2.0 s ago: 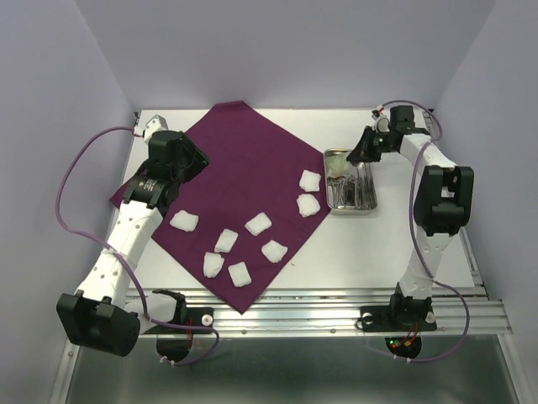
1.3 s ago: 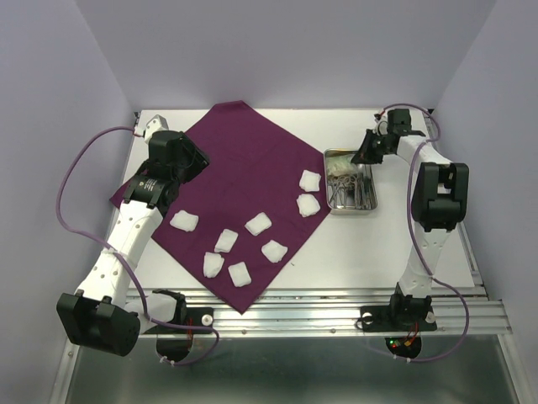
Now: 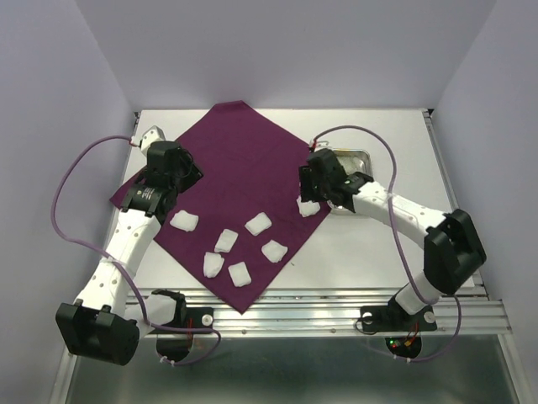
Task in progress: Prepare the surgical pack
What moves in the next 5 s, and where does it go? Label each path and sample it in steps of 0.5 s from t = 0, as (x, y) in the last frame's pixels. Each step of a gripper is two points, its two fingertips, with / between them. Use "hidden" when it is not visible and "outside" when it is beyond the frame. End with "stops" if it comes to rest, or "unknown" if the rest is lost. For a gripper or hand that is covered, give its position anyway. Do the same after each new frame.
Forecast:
white gauze pad: (308, 205) hidden hidden hidden hidden hidden hidden hidden (321, 163) (323, 162) (319, 166)
right gripper: (303, 200)/(316, 200) (296, 215)/(309, 211) (297, 213)/(307, 210) (299, 212)/(304, 210) (298, 202)/(302, 200) (301, 191)/(305, 188) (305, 180)/(309, 177) (308, 171)/(312, 169) (312, 169)/(315, 166) (313, 168)/(317, 165) (309, 172)/(313, 169)

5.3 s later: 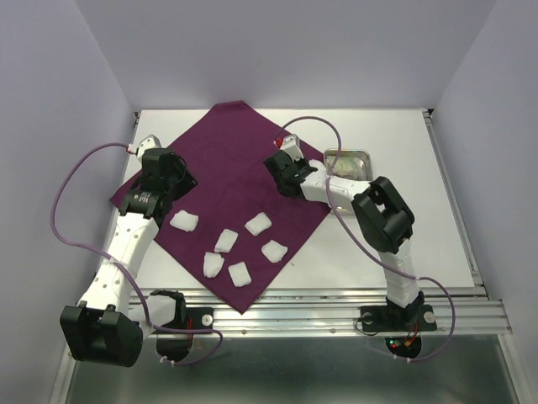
white gauze pad: (316, 170) (310, 177) (306, 177) (306, 175) (310, 173) (317, 170) (323, 167) (320, 170) (317, 174) (311, 178) (310, 178)
right gripper: (306, 175)/(309, 173) (300, 181)/(303, 179) (296, 180)/(300, 178) (296, 179)/(299, 176) (300, 177)/(303, 174) (306, 174)/(310, 172) (312, 172)/(315, 169) (309, 175)/(313, 172) (306, 178)/(309, 176) (300, 182)/(304, 178) (294, 186)/(301, 172)

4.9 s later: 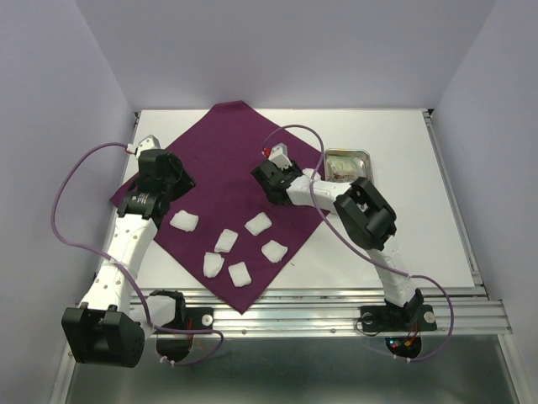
right gripper: (296, 187)/(302, 173) (289, 182)/(298, 165) (287, 181)/(297, 163) (292, 182)/(301, 164) (297, 180)/(305, 164) (299, 179)/(306, 167) (302, 177)/(305, 173) (305, 170)/(308, 167) (319, 171)/(322, 168) (340, 178)/(344, 175) (345, 186)/(349, 184)

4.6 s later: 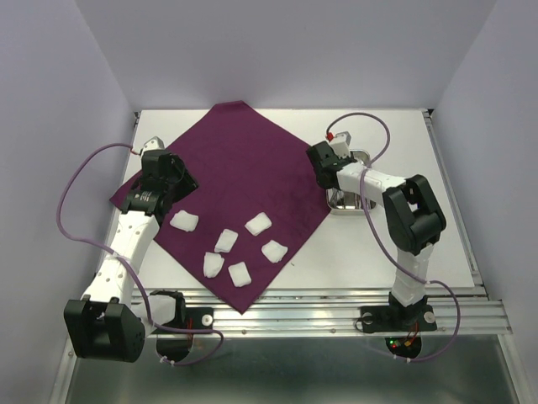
right gripper: (343, 178)/(347, 176) (346, 188)/(350, 185) (347, 192)/(353, 188) (347, 193)/(357, 186) (345, 187)/(364, 172) (344, 186)/(362, 168) (345, 189)/(362, 172) (346, 193)/(362, 176) (347, 193)/(363, 176) (347, 185)/(368, 167) (336, 178)/(362, 161)

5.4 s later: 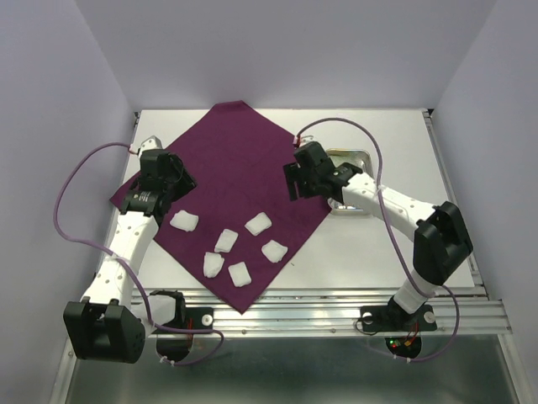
white gauze pad: (274, 251) (274, 251) (274, 251) (272, 248) (266, 234) (262, 231) (261, 231) (262, 228) (259, 208) (252, 186) (253, 184)
left gripper: (192, 183)/(177, 194) (187, 182)/(171, 194) (181, 181)/(165, 193) (178, 181)/(163, 193) stops
right gripper: (293, 199)/(313, 195) (287, 222)/(303, 218) (282, 245)/(294, 240) (279, 249)/(282, 247) (270, 233)/(274, 232) (264, 229)/(268, 227) (264, 229)/(267, 227) (266, 226)/(269, 224) (263, 207)/(266, 206) (256, 186)/(259, 188) (254, 184)/(258, 188)

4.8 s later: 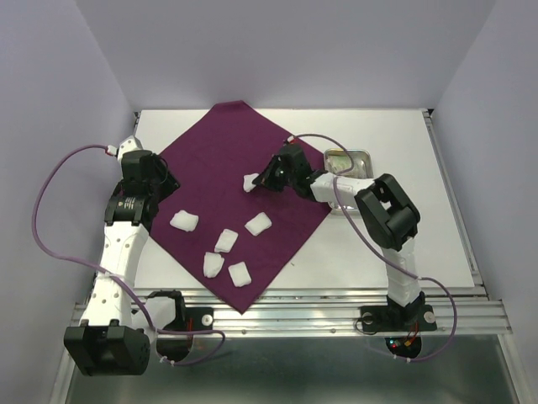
white gauze pad: (258, 224) (258, 224) (258, 224) (258, 224) (259, 224) (269, 232) (268, 238) (268, 238) (267, 239) (272, 225) (261, 201)
right gripper: (253, 182)/(256, 184) (254, 188)/(263, 194) (259, 200)/(272, 204) (254, 213)/(268, 214) (263, 220)/(266, 219) (271, 226)/(278, 229) (265, 234)/(280, 241) (266, 232)/(280, 232) (269, 241)/(273, 239) (273, 226)/(277, 225) (262, 202)/(265, 202)

